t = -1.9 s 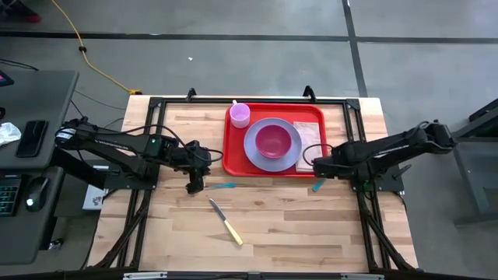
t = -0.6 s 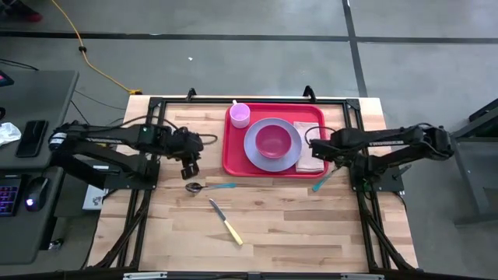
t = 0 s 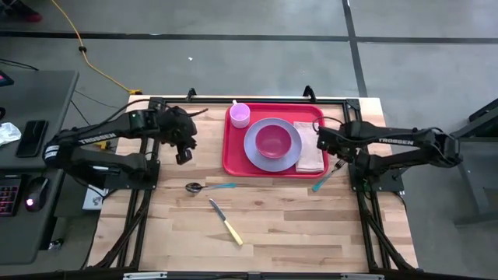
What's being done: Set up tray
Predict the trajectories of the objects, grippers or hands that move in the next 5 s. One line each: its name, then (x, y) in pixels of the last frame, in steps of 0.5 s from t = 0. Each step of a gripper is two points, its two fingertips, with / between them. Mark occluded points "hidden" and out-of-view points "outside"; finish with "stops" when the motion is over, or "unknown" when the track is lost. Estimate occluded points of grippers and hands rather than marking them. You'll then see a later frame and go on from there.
robot's right gripper: (336, 155)/(342, 158) (334, 163)/(341, 165) (350, 147)/(358, 146) (348, 152)/(354, 149) (340, 161)/(344, 156) (337, 167)/(339, 161) (340, 175)/(340, 169) (337, 180)/(336, 173) (334, 185)/(334, 179) (327, 185)/(331, 180) (331, 182)/(338, 181)

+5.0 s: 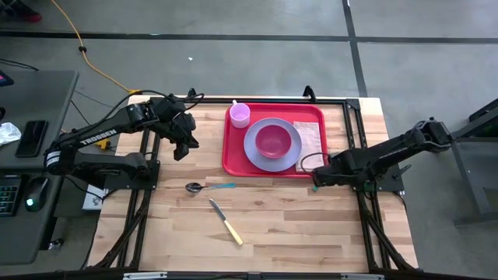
fork with teal handle: (330, 174) (330, 174) (330, 174) (330, 174) (330, 174) (330, 174) (331, 172) (331, 170) (324, 161) (318, 152) (311, 143)
robot's left gripper: (198, 143)/(198, 146) (198, 139)/(199, 143) (200, 129)/(201, 132) (198, 122)/(199, 126) (194, 119)/(195, 122) stops
robot's right gripper: (331, 182)/(338, 181) (328, 176)/(335, 178) (331, 172)/(337, 175) (332, 173)/(339, 176) (332, 170)/(338, 174) (334, 171)/(335, 171) (336, 170)/(336, 170) (335, 165)/(335, 165) (324, 152)/(324, 152) (313, 140)/(313, 140) (311, 137)/(311, 137)

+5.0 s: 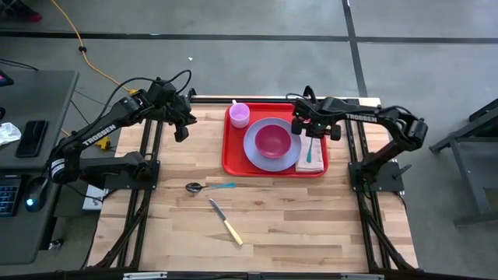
robot's right gripper: (311, 137)/(311, 137) (310, 140)/(310, 140) (310, 140)/(310, 140) (310, 141)/(310, 141) (311, 144)/(311, 144) (311, 144)/(311, 144) (309, 144)/(311, 144) (307, 139)/(311, 139) (297, 127)/(300, 127) (277, 133)/(279, 132) (258, 147)/(258, 147)

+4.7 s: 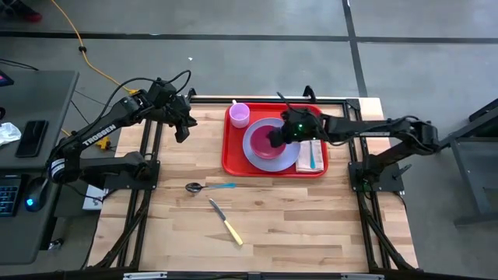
robot's left gripper: (195, 120)/(197, 123) (197, 129)/(198, 132) (199, 140)/(200, 142) (203, 154)/(203, 157) (220, 149)/(220, 152) (227, 150)/(228, 152) stops
robot's right gripper: (265, 136)/(266, 136) (257, 152)/(258, 151) (257, 165)/(257, 164) (256, 164)/(257, 163) (269, 146)/(269, 145) (279, 146)/(280, 145) (285, 141)/(285, 139) stops

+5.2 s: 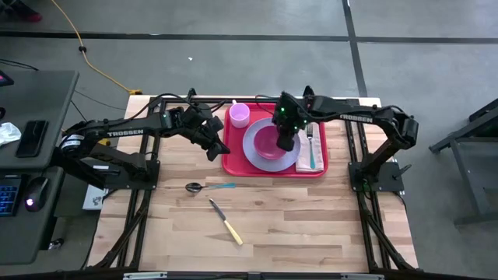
robot's left gripper: (229, 150)/(230, 152) (218, 168)/(218, 171) (208, 177)/(209, 180) (198, 186)/(199, 190) (187, 189)/(189, 192) (181, 188)/(183, 191) (182, 181)/(184, 184) (180, 171)/(181, 175) (180, 173)/(180, 178) (182, 181)/(181, 184) (182, 183)/(181, 187)
robot's right gripper: (278, 135)/(278, 134) (264, 144)/(264, 143) (251, 155)/(251, 154) (242, 168)/(242, 166) (233, 172)/(233, 170) (226, 171)/(226, 169) (211, 174)/(211, 172) (212, 178)/(212, 176) (210, 178)/(210, 176) (211, 181)/(211, 179) (214, 187)/(214, 185)

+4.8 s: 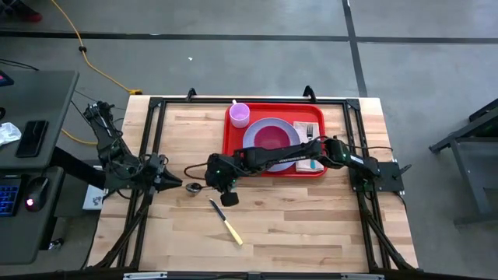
robot's left gripper: (182, 181)/(181, 185) (183, 186)/(182, 190) (187, 198)/(187, 201) (198, 189)/(198, 192) (205, 190)/(206, 192) (208, 189)/(209, 191) (195, 193)/(198, 194) (184, 181)/(187, 182) (184, 183)/(187, 184) (180, 188)/(188, 190) (179, 183)/(193, 185)
robot's right gripper: (212, 188)/(212, 186) (213, 185)/(213, 184) (214, 177)/(214, 176) (216, 169)/(216, 167) (223, 159)/(223, 157) (227, 158)/(227, 156) (229, 158)/(229, 156) (234, 154)/(233, 153) stops

